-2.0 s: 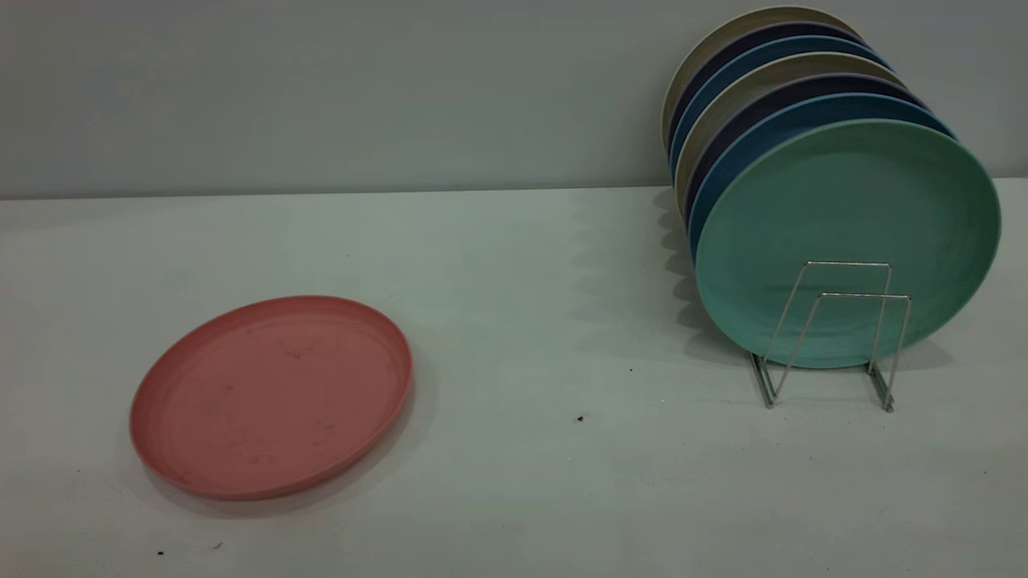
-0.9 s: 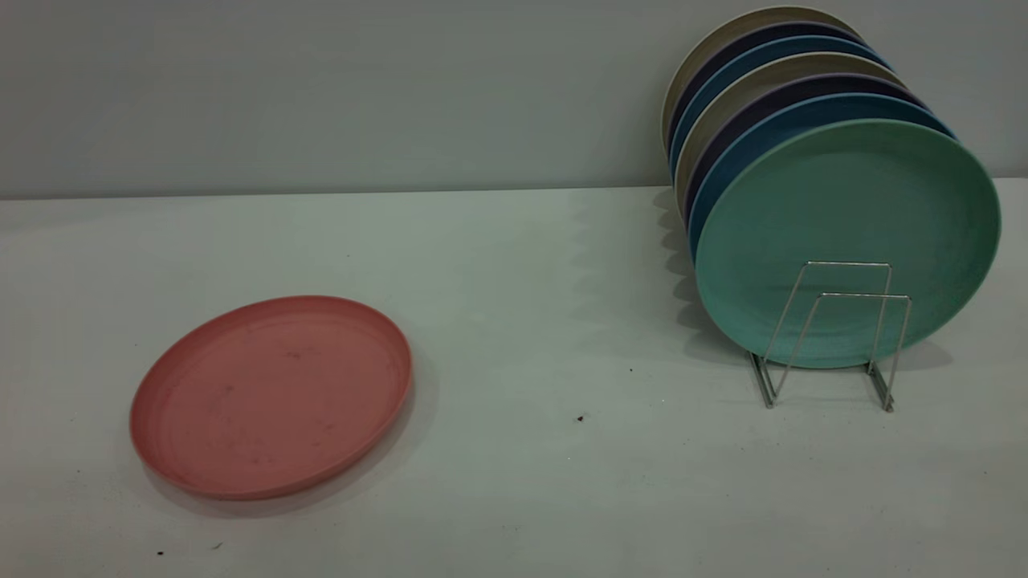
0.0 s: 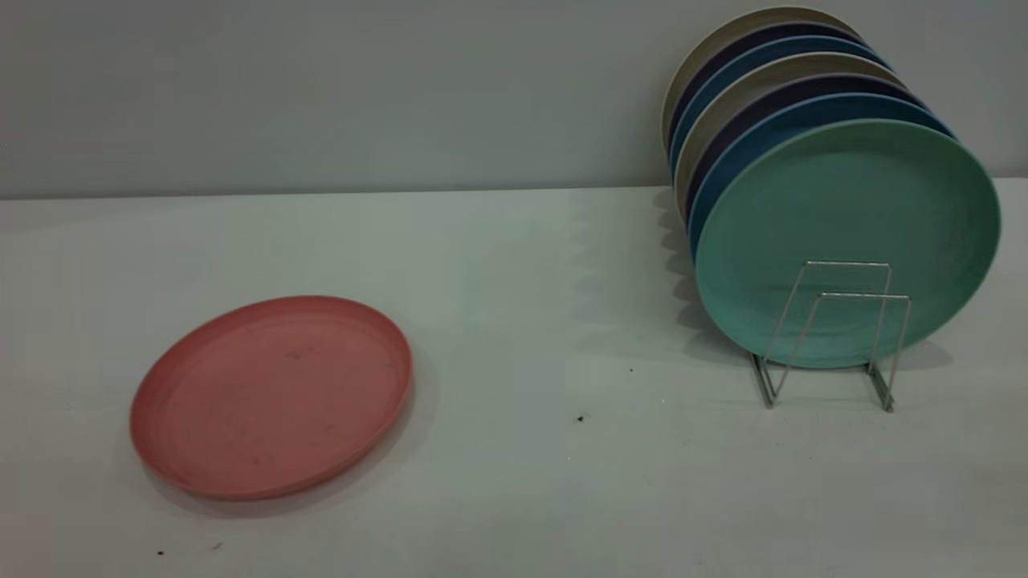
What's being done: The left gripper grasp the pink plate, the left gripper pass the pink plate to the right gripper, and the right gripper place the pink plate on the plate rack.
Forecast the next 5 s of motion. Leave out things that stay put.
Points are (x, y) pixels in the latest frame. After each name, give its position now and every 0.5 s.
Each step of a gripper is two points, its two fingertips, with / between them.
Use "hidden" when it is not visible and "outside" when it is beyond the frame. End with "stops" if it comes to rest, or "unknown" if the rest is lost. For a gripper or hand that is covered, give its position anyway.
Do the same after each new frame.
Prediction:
pink plate: (271, 397) (271, 397) (271, 397) (271, 397) (272, 396) (283, 397) (325, 388) (373, 327) (428, 279) (505, 269) (555, 259)
robot's left gripper: outside outside (91, 306)/(151, 284) (94, 393)/(149, 364) (122, 434)/(171, 402) (150, 450)/(190, 420) (184, 440)/(186, 438) (202, 348)/(203, 347) (303, 310)/(304, 310) (391, 288)/(392, 287) (420, 271)/(421, 270)
robot's right gripper: outside outside outside (930, 191)/(976, 190) (917, 189)/(962, 188) (919, 187)/(964, 187) (904, 180)/(947, 184) (874, 143)/(916, 158) (772, 251)/(804, 272) (681, 249)/(711, 267) (677, 236)/(709, 249)

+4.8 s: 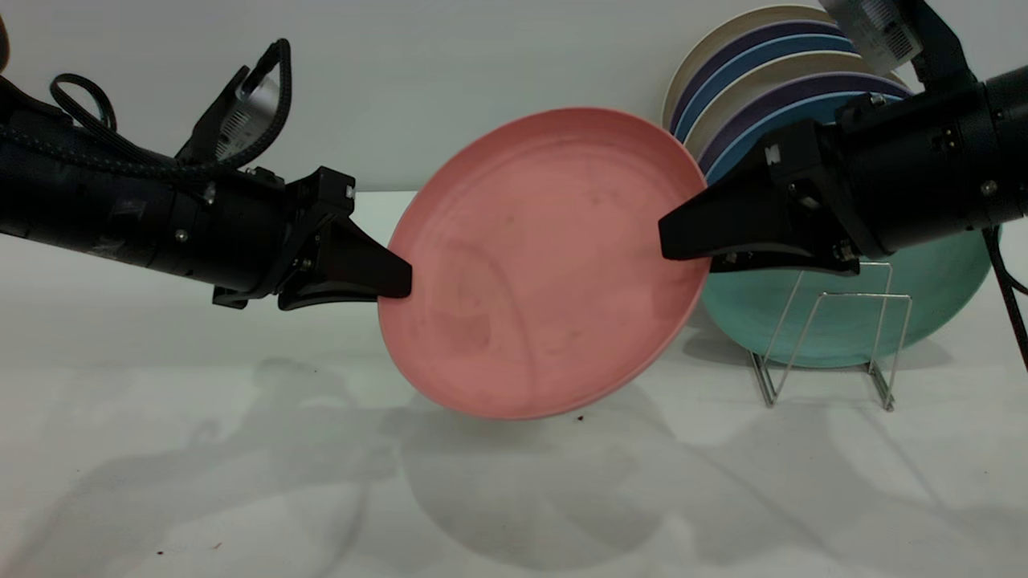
pink plate: (545, 263) (566, 254) (588, 244) (624, 301) (659, 358) (726, 375) (809, 330) (868, 242) (907, 155) (892, 138) (881, 160)
robot's left gripper: (404, 283)/(405, 282) (423, 270)/(424, 269) (428, 263)/(430, 261) (391, 283)/(420, 244) (228, 342)/(259, 306) (89, 290)/(139, 262) (68, 304)/(123, 277) stops
robot's right gripper: (670, 234)/(702, 250) (681, 238)/(704, 247) (698, 244)/(705, 247) (695, 249)/(700, 251) (727, 300)/(731, 299) (822, 311)/(825, 307) (862, 236)/(863, 230) (935, 132)/(935, 126) (976, 14)/(976, 8) (958, 4)/outside (933, 65)/(933, 58)

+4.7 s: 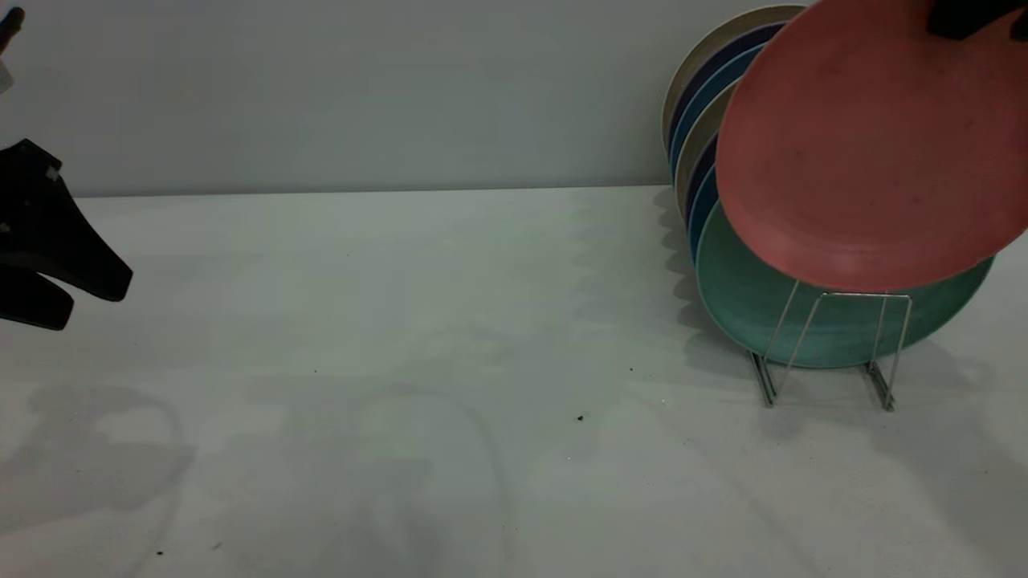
pink plate: (887, 132) (878, 176) (869, 221) (865, 249) (861, 273) stops
robot's left gripper: (66, 302)/(121, 275) (65, 302)/(121, 275) (65, 302)/(121, 275) (65, 302)/(121, 274) (33, 306)/(93, 281) outside outside outside outside outside outside
robot's right gripper: (947, 25)/(947, 19) (926, 87)/(926, 81) (915, 123)/(916, 106) (933, 168)/(937, 131) (894, 93)/(954, 81) outside outside outside outside outside outside

